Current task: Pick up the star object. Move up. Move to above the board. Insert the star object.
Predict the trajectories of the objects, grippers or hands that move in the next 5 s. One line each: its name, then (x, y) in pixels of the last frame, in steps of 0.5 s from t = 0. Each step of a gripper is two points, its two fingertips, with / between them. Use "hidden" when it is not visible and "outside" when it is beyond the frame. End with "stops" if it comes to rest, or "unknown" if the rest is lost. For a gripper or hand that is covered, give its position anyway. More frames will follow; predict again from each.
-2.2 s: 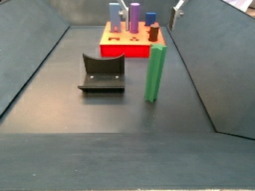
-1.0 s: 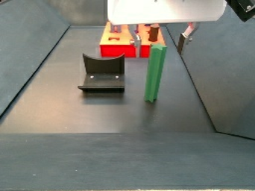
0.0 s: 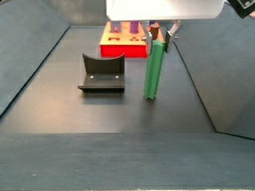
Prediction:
green star peg: (154, 69) (155, 69) (157, 56) (161, 38) (162, 25) (156, 15) (149, 8) (143, 2) hidden hidden hidden
gripper: (149, 52)/(165, 51) (149, 53)/(165, 52) (151, 33)/(169, 33) (156, 10)/(178, 10) outside outside outside outside outside outside outside

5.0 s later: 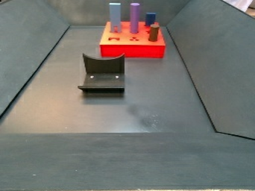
green star peg: hidden hidden hidden (152, 6) (151, 9) (150, 10) (149, 11) (149, 13) (149, 14) stops

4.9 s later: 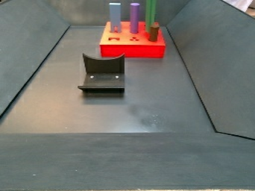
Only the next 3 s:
gripper: outside outside outside outside outside outside (152, 7)/(158, 9)

